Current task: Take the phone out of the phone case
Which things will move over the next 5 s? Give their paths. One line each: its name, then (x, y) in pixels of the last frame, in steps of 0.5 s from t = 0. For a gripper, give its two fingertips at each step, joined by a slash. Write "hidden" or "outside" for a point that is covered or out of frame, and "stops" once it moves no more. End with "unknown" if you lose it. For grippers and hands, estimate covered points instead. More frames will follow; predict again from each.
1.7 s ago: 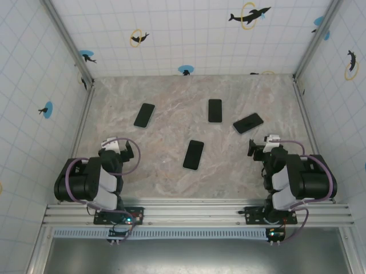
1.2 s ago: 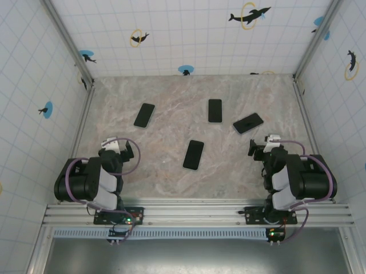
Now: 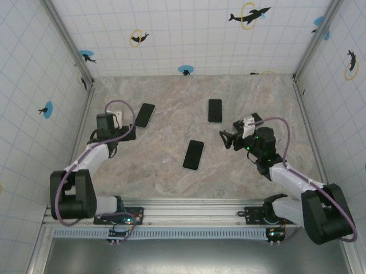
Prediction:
black phone: (145, 115) (145, 115) (145, 115) (144, 115) (144, 115) (145, 114) (153, 112) (169, 113) (174, 115) (176, 115) (182, 112)
light blue phone case: (145, 115) (145, 115) (145, 115) (144, 115) (144, 115) (145, 114) (153, 112) (169, 113) (174, 115) (176, 115) (183, 112)
robot's left gripper: (116, 129)/(134, 128) (126, 116)/(143, 118) (132, 113)/(147, 117) (137, 114)/(152, 118) (137, 113)/(152, 116) (139, 113)/(152, 115) (145, 107)/(159, 107) (165, 113)/(178, 112) (168, 114)/(182, 113) (168, 115)/(183, 112) (164, 107)/(177, 101)
robot's right gripper: (220, 132)/(237, 125) (205, 139)/(219, 130) (201, 142)/(215, 133) (201, 143)/(215, 134) (201, 143)/(215, 134) (201, 142)/(215, 134) (197, 134)/(211, 130) (183, 125)/(195, 123) (179, 125)/(185, 125) (179, 125)/(180, 125) (188, 120)/(189, 120)

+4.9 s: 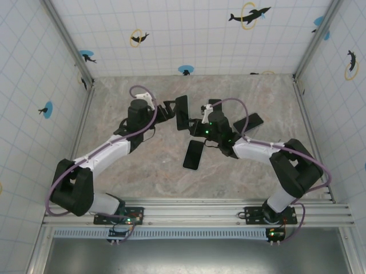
black phone: (182, 112) (183, 108) (184, 104) (185, 102) (185, 101) (185, 100) (185, 100) (186, 100) (187, 99) stops
light blue phone case: (182, 113) (183, 109) (184, 104) (185, 102) (185, 101) (185, 100) (185, 100) (186, 100) (187, 99) stops
robot's left gripper: (163, 108)/(178, 103) (176, 97)/(182, 91) (183, 92)/(184, 88) (183, 89)/(183, 88) (176, 93)/(176, 92) (176, 89)/(176, 89) (175, 89)/(175, 89) (177, 89)/(177, 88) (178, 89)/(178, 88) (180, 90)/(180, 89) (182, 91)/(182, 90)
robot's right gripper: (185, 122)/(186, 122) (189, 114)/(190, 114) (189, 113)/(189, 114) (189, 112)/(190, 113) (190, 121)/(193, 125) (188, 119)/(189, 120) (186, 121)/(187, 121) (186, 119)/(186, 120) (186, 117)/(186, 117) (187, 118)/(188, 118) (189, 122)/(189, 122)

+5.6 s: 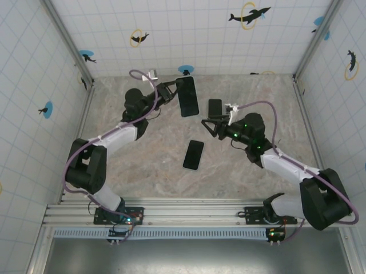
black phone: (188, 96) (187, 100) (186, 104) (186, 107) stops
light blue phone case: (188, 96) (187, 100) (186, 104) (186, 107) stops
robot's left gripper: (182, 82)/(183, 82) (186, 90)/(186, 91) (185, 92)/(185, 93) (185, 92)/(185, 93) (185, 93)/(185, 94) (185, 93)/(185, 94) (186, 95)/(186, 96) (186, 96)/(186, 97) (186, 96)/(186, 96) (188, 99)/(188, 99) (187, 93)/(187, 93)
robot's right gripper: (202, 121)/(208, 118) (199, 130)/(202, 122) (189, 134)/(190, 128) (187, 130)/(187, 126) (186, 129)/(186, 126) (186, 131)/(186, 127) (186, 131)/(186, 129) (186, 132)/(186, 130) (188, 127)/(188, 125) (187, 126)/(189, 122) (188, 121)/(190, 117)

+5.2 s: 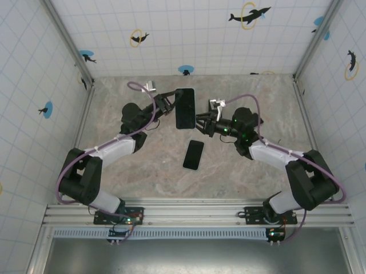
robot's left gripper: (183, 92)/(183, 92) (175, 96)/(175, 95) (174, 101)/(174, 99) (173, 108)/(174, 100) (183, 127)/(184, 119) (190, 123)/(190, 116) (191, 123)/(192, 116) (193, 121)/(193, 115) (194, 120)/(193, 115) (192, 119)/(192, 114) (191, 118)/(191, 113)
robot's right gripper: (188, 120)/(191, 117) (187, 118)/(188, 119) (190, 119)/(190, 120) (193, 114)/(193, 115) stops

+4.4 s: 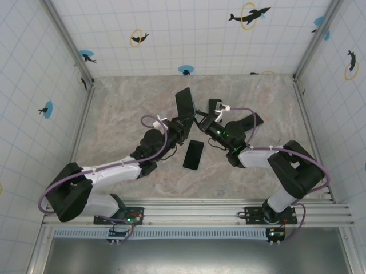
black phone: (185, 104) (188, 104) (189, 103) (186, 103) (183, 102) (165, 105) (143, 112) (136, 116) (132, 118) stops
light blue phone case: (186, 104) (189, 105) (191, 104) (194, 105) (196, 105) (194, 105) (189, 104) (181, 106) (175, 108) (173, 111) (171, 113)
robot's left gripper: (192, 119)/(192, 114) (192, 118)/(191, 113) (191, 115)/(190, 113) (191, 114)/(191, 113) (187, 115)/(187, 114) (162, 110)/(162, 109) (143, 121)/(143, 120) (133, 128)/(133, 127) (132, 125)/(132, 124) (131, 131)/(131, 126) (128, 132)/(130, 125)
robot's right gripper: (191, 111)/(191, 111) (193, 112)/(193, 112) (195, 111)/(195, 111) (196, 111)/(196, 111) (200, 114)/(200, 114) (202, 113)/(202, 114) (193, 111)/(194, 112) (184, 114)/(184, 115) (180, 115)/(180, 115) (179, 117)/(180, 117) (178, 119)/(179, 119)

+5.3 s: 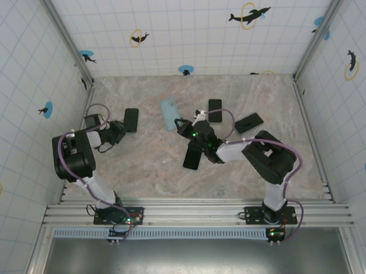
light blue phone case: (170, 114) (164, 117) (156, 118) (151, 119) (146, 120) stops
robot's left gripper: (125, 133)/(128, 125) (120, 136)/(125, 127) (118, 137)/(124, 128) (119, 141)/(126, 132) (121, 142)/(127, 133) (121, 142)/(128, 133) (122, 142)/(129, 133) (129, 141)/(137, 132) (143, 143)/(158, 138) (165, 152)/(183, 151) (180, 152)/(198, 152)
robot's right gripper: (176, 120)/(177, 120) (169, 122)/(170, 122) (160, 123)/(161, 123) (152, 124)/(153, 125) (148, 123)/(150, 125) (147, 124)/(153, 127) (146, 125)/(156, 127) (160, 115)/(176, 116) (192, 126)/(209, 125) (210, 141)/(226, 139) (214, 149)/(230, 147)

